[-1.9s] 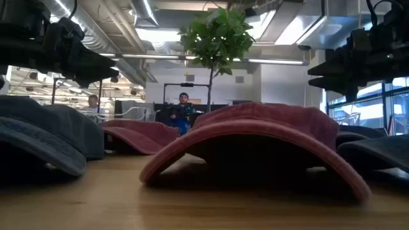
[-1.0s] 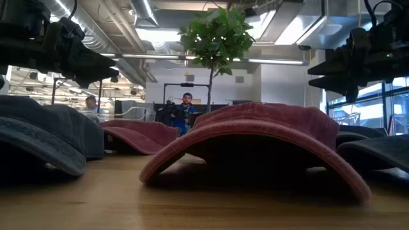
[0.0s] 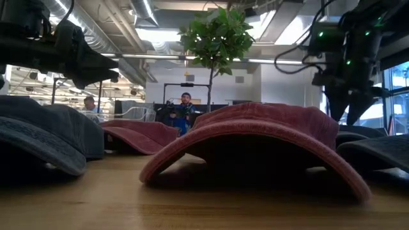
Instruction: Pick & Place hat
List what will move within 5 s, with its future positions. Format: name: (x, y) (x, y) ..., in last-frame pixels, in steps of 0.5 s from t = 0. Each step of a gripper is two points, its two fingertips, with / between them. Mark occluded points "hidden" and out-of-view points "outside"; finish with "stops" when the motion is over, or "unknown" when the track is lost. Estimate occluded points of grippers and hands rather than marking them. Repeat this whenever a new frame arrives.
dark gray cap: (345, 146) (345, 146) (345, 146) (345, 146) (340, 146) (353, 144) (355, 144) (355, 144) (359, 141) (341, 115) (314, 68)
robot's right gripper: (333, 124)/(347, 125) (327, 145)/(342, 142) (335, 157)/(345, 154) (342, 155)/(344, 153) (326, 159)/(340, 158) (327, 149)/(334, 147) (333, 155)/(338, 151) (338, 161)/(342, 159) (341, 152)/(342, 152) (322, 84)/(323, 85) (308, 31)/(310, 32)

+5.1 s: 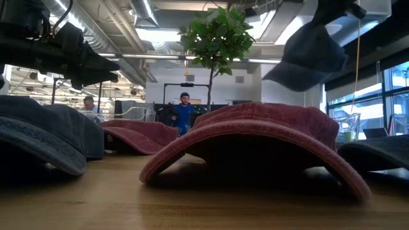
dark gray cap: (309, 58) (332, 89) (338, 105) (342, 114) stops
robot's right gripper: (310, 30)/(312, 31) (320, 62)/(322, 62) (329, 79)/(331, 79) (331, 84)/(336, 83) (329, 85)/(338, 82) (305, 72)/(317, 74) (311, 53)/(322, 64) outside outside outside outside

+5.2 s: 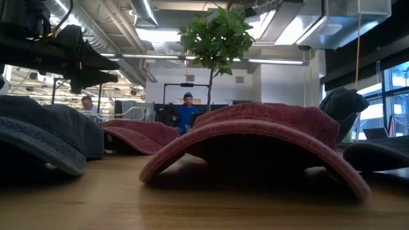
dark gray cap: (396, 156) (402, 156) (399, 136) (365, 87) (322, 50) (315, 65) (310, 92) (318, 112) (322, 116) stops
red cap: (257, 150) (257, 150) (249, 149) (242, 148) stops
robot's left gripper: (118, 78)/(120, 69) (118, 79)/(120, 70) (118, 79)/(120, 70) (118, 79)/(120, 69) (118, 79)/(120, 69) (118, 79)/(120, 69) (118, 79)/(120, 69) (118, 79)/(120, 69) (119, 77)/(120, 67) (121, 50)/(119, 36) (146, 69)/(146, 67)
robot's right gripper: outside outside outside outside/(397, 2) (317, 14)/(320, 16) (314, 33)/(316, 32) (303, 65)/(305, 65) (316, 92)/(318, 91) (316, 84)/(324, 78) (293, 47)/(302, 47) (287, 41)/(296, 43)

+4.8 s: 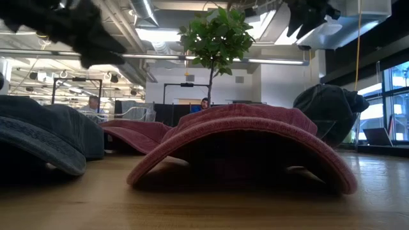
red cap: (137, 137) (137, 137) (137, 137) (137, 137) (137, 137) (137, 137) (137, 137) (140, 137) (143, 133) (136, 109) (124, 80)
red cap: (242, 148) (242, 148) (242, 148) (242, 148) (242, 148) (242, 148) (242, 148) (242, 148) (247, 148) (255, 149) (256, 149)
robot's left gripper: (127, 63)/(129, 55) (154, 100)/(152, 101) (149, 139)/(146, 141) (146, 139)/(142, 143) (158, 128)/(154, 133) (159, 135)/(149, 138) (152, 149)/(142, 152) (153, 151)/(147, 153) (152, 143)/(152, 143) (150, 90)/(150, 90) (135, 36)/(135, 36)
robot's right gripper: (288, 38)/(297, 40) (287, 41)/(296, 44) (286, 41)/(295, 43) (289, 42)/(297, 44) (289, 42)/(297, 44) (289, 42)/(297, 44) (291, 43)/(299, 44) (292, 44)/(300, 45) (296, 46)/(303, 46) stops

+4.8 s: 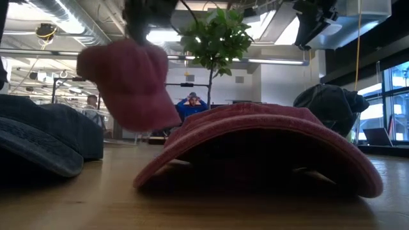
red cap: (130, 83) (116, 75) (109, 76) (105, 88) (92, 99) (86, 102) (87, 105) (89, 109) stops
robot's left gripper: (141, 46)/(141, 46) (123, 36)/(123, 36) (115, 51)/(115, 51) (115, 62)/(115, 62) (96, 74)/(96, 74) (94, 75)/(94, 75) (92, 74)/(96, 75) (92, 73)/(99, 75) (122, 50)/(131, 47) (161, 53)/(172, 47) (195, 109)/(207, 103)

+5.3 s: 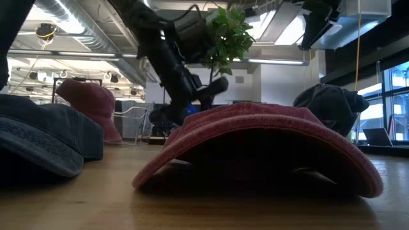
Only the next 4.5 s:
red cap: hidden hidden hidden hidden hidden (144, 70) (128, 73) (118, 74) (111, 88) (111, 102)
robot's left gripper: (199, 135)/(212, 130) (196, 150)/(209, 145) (197, 150)/(206, 147) (201, 149)/(202, 149) (195, 73)/(195, 73) (142, 27)/(142, 27) (126, 43)/(126, 43) (128, 39)/(128, 39) (122, 58)/(122, 58) (117, 78)/(119, 78)
robot's right gripper: (303, 48)/(307, 48) (303, 48)/(306, 48) (303, 48)/(306, 48) (303, 48)/(306, 48) (302, 48)/(305, 48) (302, 47)/(305, 48) (298, 46)/(301, 47) stops

